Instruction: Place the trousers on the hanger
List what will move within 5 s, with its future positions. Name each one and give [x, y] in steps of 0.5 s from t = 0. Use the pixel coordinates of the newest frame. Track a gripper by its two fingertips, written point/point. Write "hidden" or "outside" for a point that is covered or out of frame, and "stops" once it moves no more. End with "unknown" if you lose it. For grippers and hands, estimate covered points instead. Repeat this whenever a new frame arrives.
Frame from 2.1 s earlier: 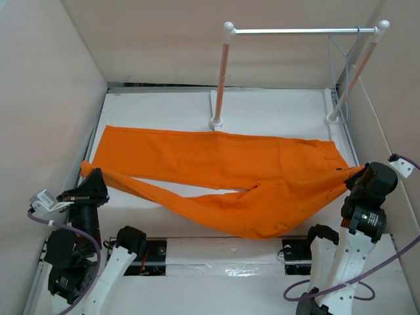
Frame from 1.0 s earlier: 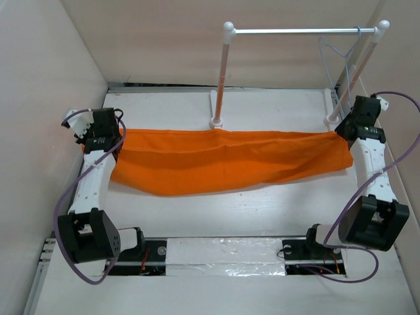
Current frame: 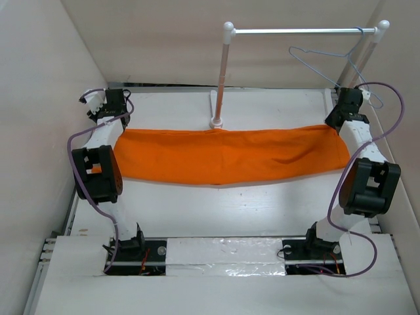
orange trousers: [220, 156] [220, 156] [220, 156] [220, 156] [220, 158] [221, 164] [220, 168] [214, 168] [204, 166] [200, 164] [222, 165]
robot's left gripper: [99, 127]/[102, 124] [100, 140]/[108, 131] [111, 169]/[121, 152] [123, 183]/[133, 167] [125, 174]/[126, 173] [122, 184]/[126, 173] [135, 151]/[136, 150] [192, 163]/[193, 162] [207, 184]/[209, 184] [218, 192]/[219, 191] [263, 185]/[264, 185]
robot's right gripper: [335, 123]/[335, 123] [305, 116]/[320, 125] [315, 154]/[322, 159] [325, 162]/[335, 176] [323, 166]/[323, 166] [320, 174]/[331, 184] [334, 183]/[345, 200] [324, 164]/[324, 164] [268, 153]/[268, 153] [290, 118]/[290, 118] [287, 104]/[287, 104]

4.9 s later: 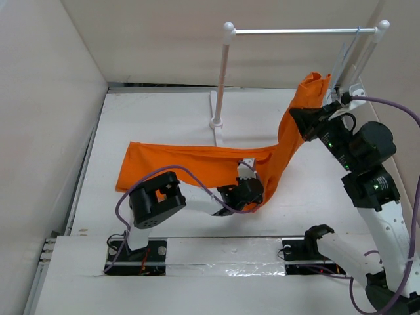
orange trousers: [223, 165] [219, 168] [190, 175] stops
light blue wire hanger: [341, 72] [339, 72] [337, 71] [336, 70] [337, 71] [336, 70] [337, 71] [336, 71] [324, 79] [312, 89] [282, 125]
robot's left gripper: [260, 188]/[262, 188] [189, 139]/[193, 136] [125, 132]/[130, 129] [159, 153]/[164, 149] [184, 169]/[190, 167] [219, 189]/[224, 189] [239, 198]/[243, 199] [237, 195]/[241, 196] [236, 196]/[240, 196] [247, 174]/[253, 175] [262, 138]/[273, 139]
robot's right gripper: [291, 107]/[291, 107] [254, 99]/[254, 99] [136, 141]/[150, 129] [195, 157]/[195, 157] [241, 202]/[241, 202] [261, 164]/[264, 163] [321, 91]/[342, 94] [318, 91]/[329, 93] [321, 87]/[321, 87] [313, 107]/[313, 107] [286, 154]/[286, 154]

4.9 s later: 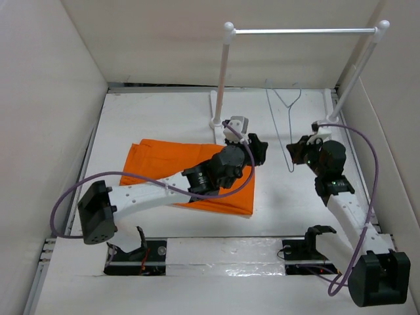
orange trousers: [189, 177] [189, 177] [189, 177] [189, 177] [189, 177] [189, 177] [189, 177] [195, 176] [211, 175] [222, 177] [224, 178]
light blue wire hanger: [283, 122] [280, 136] [280, 139] [280, 140] [264, 161] [260, 186] [253, 187] [246, 185] [234, 178] [225, 180] [222, 181]
robot's left gripper: [256, 142]/[267, 144] [278, 134]/[288, 136] [278, 126]/[288, 127] [280, 124]/[284, 124] [263, 141]/[265, 141] [255, 168]/[257, 168] [244, 171]/[245, 171] [240, 168]/[242, 168] [225, 160]/[227, 160] [217, 162]/[219, 161] [219, 162]/[221, 162]
robot's right gripper: [289, 143]/[289, 143] [283, 160]/[283, 160] [282, 163]/[282, 163] [281, 164]/[281, 164] [275, 170]/[292, 165] [273, 176]/[273, 176] [248, 189]/[257, 185] [250, 183]/[250, 183] [269, 172]/[269, 172] [287, 172]/[287, 172] [287, 173]/[287, 173]

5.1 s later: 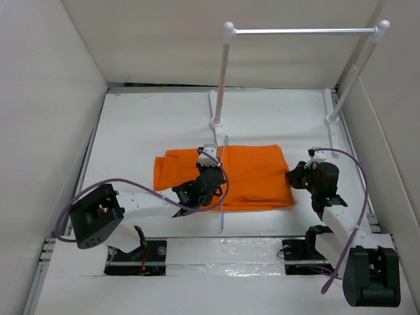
orange trousers: [224, 178] [223, 177] [223, 176] [222, 175] [226, 176] [233, 165] [242, 150] [279, 117] [293, 112] [278, 112] [275, 106]
light blue wire hanger: [222, 182] [223, 178] [224, 174] [224, 165] [227, 152] [243, 140] [261, 123] [291, 83] [299, 73] [292, 76] [292, 77]
robot's left gripper: [219, 162]/[221, 162] [218, 154]/[220, 154] [219, 154]/[221, 154] [219, 151]/[222, 151] [232, 121]/[245, 122] [228, 105]/[253, 110] [213, 107]/[238, 113] [204, 139]/[227, 143] [195, 152]/[216, 154] [198, 157]/[219, 157] [197, 159]/[218, 159]
robot's right gripper: [287, 173]/[287, 173] [255, 165]/[268, 156] [218, 184]/[228, 176] [214, 176]/[214, 176] [218, 162]/[218, 162] [235, 144]/[235, 144] [253, 123]/[253, 123] [284, 80]/[284, 80] [290, 65]/[290, 65] [285, 76]/[285, 76] [286, 81]/[292, 82]

